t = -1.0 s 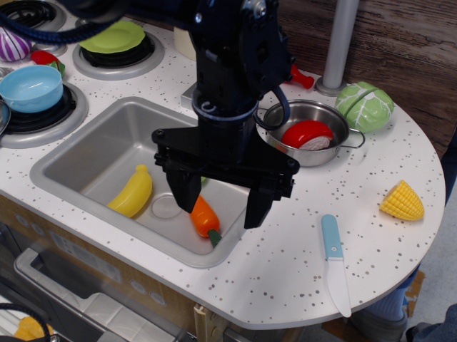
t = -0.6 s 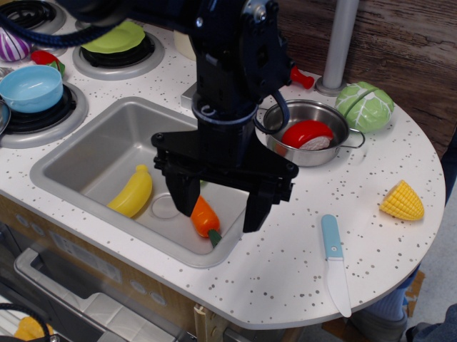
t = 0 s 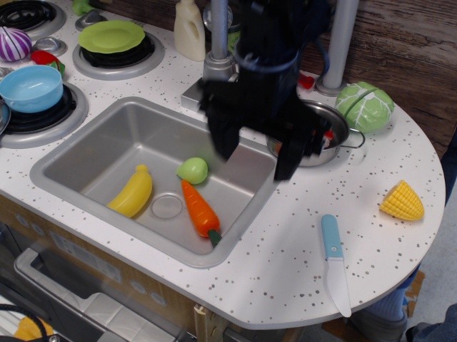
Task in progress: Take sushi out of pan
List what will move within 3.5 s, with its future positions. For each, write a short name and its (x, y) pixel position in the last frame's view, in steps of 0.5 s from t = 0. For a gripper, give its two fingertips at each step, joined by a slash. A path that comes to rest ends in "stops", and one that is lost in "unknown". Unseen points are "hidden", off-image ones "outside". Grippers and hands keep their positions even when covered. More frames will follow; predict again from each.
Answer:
red and white sushi: (308, 136) (308, 136) (308, 136) (306, 135) (296, 130) (297, 136) (291, 185) (307, 202)
black robot gripper: (226, 158)/(281, 180) (267, 105)/(305, 128) (285, 113)/(318, 133) (296, 124)/(327, 144) (290, 124)/(316, 139) (288, 126)/(321, 143) (279, 177)/(315, 194) (286, 194)/(337, 207)

